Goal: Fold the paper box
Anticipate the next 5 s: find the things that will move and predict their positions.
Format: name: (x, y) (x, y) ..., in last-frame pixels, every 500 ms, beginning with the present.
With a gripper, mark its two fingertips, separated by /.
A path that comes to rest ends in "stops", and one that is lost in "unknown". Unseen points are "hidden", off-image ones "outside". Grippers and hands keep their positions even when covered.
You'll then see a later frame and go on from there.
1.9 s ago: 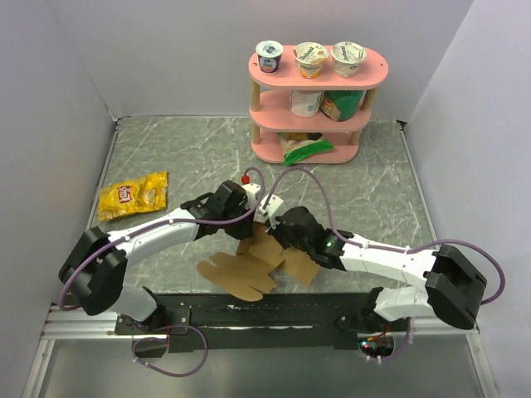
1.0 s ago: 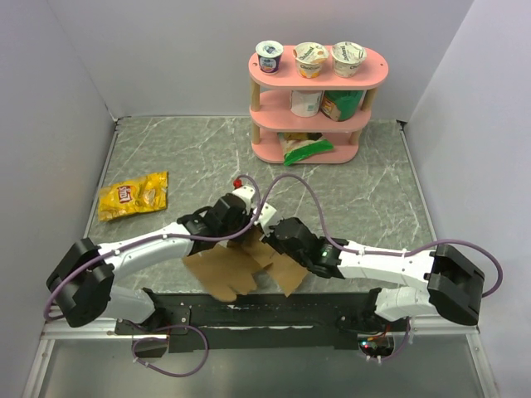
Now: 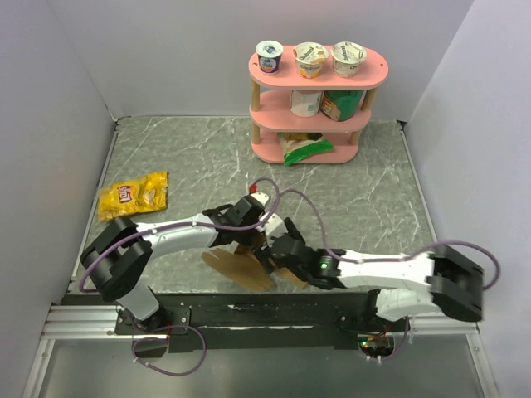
brown paper box: (257, 262) (260, 263) (259, 269) (262, 270) (257, 245) (259, 243) (260, 240) (263, 240) (269, 243) (271, 240) (272, 237)
robot's left gripper: (247, 236)/(249, 236) (249, 239)/(250, 239) (251, 243)/(252, 244) (247, 248)/(248, 249) (237, 234)/(238, 235) (241, 239)/(242, 239) (245, 242)/(246, 242) (247, 239)/(248, 239) (251, 239)/(252, 240) stops
robot's right gripper: (261, 252)/(281, 235) (296, 229)/(309, 225) (277, 226)/(288, 222) (263, 239)/(274, 233) (279, 251)/(299, 238) (262, 271)/(281, 253) (258, 256)/(280, 241) (260, 249)/(284, 236) (268, 268)/(284, 255) (258, 272)/(279, 255) (265, 276)/(278, 263)

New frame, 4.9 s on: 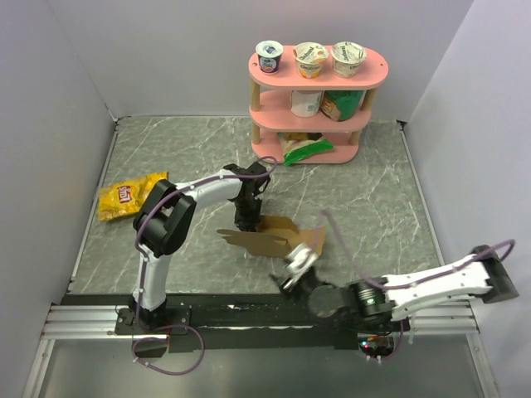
brown paper box: (272, 237) (273, 235) (275, 232) (278, 228) (279, 233) (272, 236) (269, 236) (264, 243) (256, 249) (254, 251) (252, 252)
robot's left gripper: (252, 239)/(253, 239) (252, 239)/(253, 239) (253, 236)/(254, 236) (254, 233)/(255, 233) (254, 232)/(255, 233) (250, 231)/(251, 231) (250, 216)/(251, 217) (249, 217)/(250, 218) (245, 214)/(246, 214) (246, 215)/(247, 216) (233, 211)/(256, 226)
robot's right gripper: (270, 272)/(283, 259) (245, 268)/(254, 256) (245, 252)/(254, 244) (249, 249)/(258, 242) (241, 261)/(258, 242) (277, 244)/(299, 226) (289, 230)/(312, 221) (277, 232)/(299, 219) (280, 226)/(280, 226) (277, 232)/(277, 232) (278, 235)/(278, 235)

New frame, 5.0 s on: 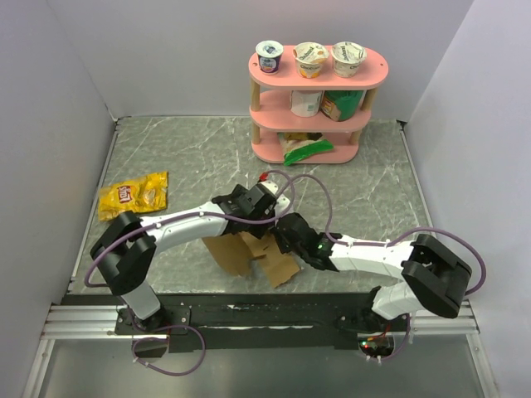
brown paper box: (252, 252) (249, 248) (264, 239) (272, 235) (275, 233) (275, 233) (275, 233) (275, 233) (275, 233) (276, 233) (280, 232)
robot's left gripper: (233, 211)/(256, 226) (218, 202)/(245, 211) (217, 195)/(242, 200) (224, 203)/(248, 210) (242, 204)/(261, 212) (241, 175)/(262, 180) (253, 190)/(269, 193) (260, 194)/(269, 195) (263, 195)/(269, 196) stops
robot's right gripper: (278, 235)/(278, 235) (277, 229)/(284, 224) (269, 218)/(292, 204) (282, 219)/(305, 211) (297, 203)/(315, 208) (292, 207)/(308, 214) (291, 209)/(307, 217) (290, 206)/(306, 214) (289, 207)/(303, 214) (288, 206)/(293, 209) (282, 198)/(301, 208)

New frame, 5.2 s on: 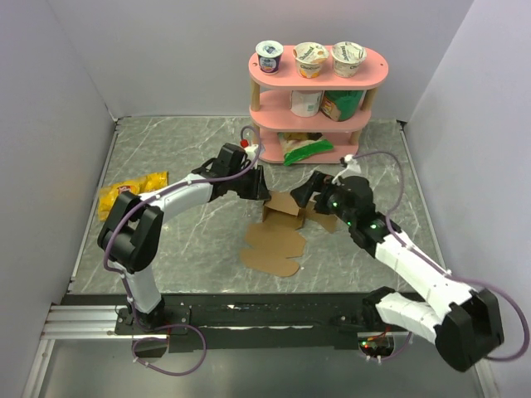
brown paper box: (282, 231) (278, 232) (274, 233) (269, 233) (264, 234) (263, 234) (261, 233) (257, 231) (256, 231) (260, 232) (266, 233)
robot's right gripper: (293, 191)/(314, 196) (311, 197)/(331, 205) (303, 206)/(316, 221) (303, 210)/(310, 230) (293, 211)/(300, 230) (273, 218)/(292, 223) (270, 227)/(292, 221) (264, 235)/(284, 226) (262, 235)/(280, 225) (264, 237)/(285, 226) (267, 225)/(293, 219)

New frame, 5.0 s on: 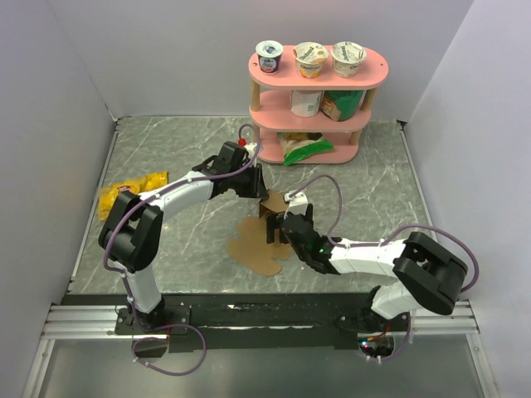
brown paper box: (266, 233) (266, 233) (266, 233) (266, 233) (266, 233) (266, 233) (268, 234) (272, 235) (278, 234) (284, 230) (285, 235)
robot's left gripper: (263, 197)/(268, 197) (263, 197)/(268, 197) (263, 197)/(268, 197) (263, 197)/(268, 197) (263, 197)/(268, 197) (264, 197)/(268, 197) (264, 197)/(269, 197) (254, 196)/(275, 199) (218, 173)/(243, 174) (236, 201)/(257, 207) (242, 210)/(259, 216)
robot's right gripper: (268, 224)/(293, 218) (277, 220)/(299, 218) (274, 222)/(301, 218) (286, 227)/(311, 221) (294, 242)/(317, 237) (281, 227)/(302, 220) (277, 218)/(299, 214) (293, 213)/(297, 213) (289, 211)/(292, 211) (282, 211)/(284, 210) (279, 215)/(282, 214)

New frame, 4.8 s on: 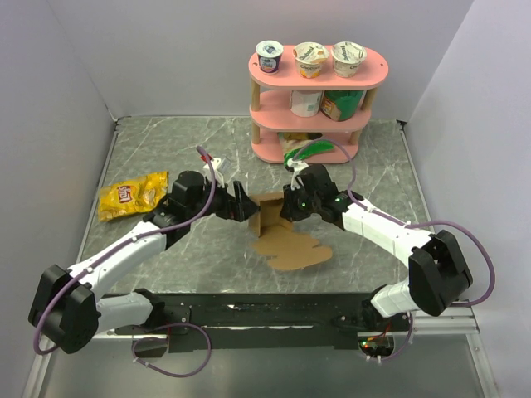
brown paper box: (286, 231) (284, 235) (282, 235) (282, 232) (280, 230) (283, 237) (283, 239) (279, 235) (275, 238) (275, 251) (275, 251)
robot's left gripper: (240, 202)/(259, 207) (243, 212)/(260, 217) (248, 216)/(263, 220) (251, 218)/(264, 222) (248, 215)/(263, 219) (248, 211)/(260, 216) (248, 213)/(261, 217) (240, 220)/(255, 218) (232, 238)/(249, 226) (220, 229)/(238, 220) (240, 203)/(263, 210)
robot's right gripper: (281, 215)/(283, 214) (277, 216)/(279, 215) (272, 213)/(277, 211) (272, 208)/(276, 206) (275, 207)/(275, 207) (278, 209)/(278, 209) (267, 216)/(287, 208) (276, 216)/(302, 207) (293, 232)/(319, 235) (304, 219)/(329, 226) (301, 246)/(324, 254)

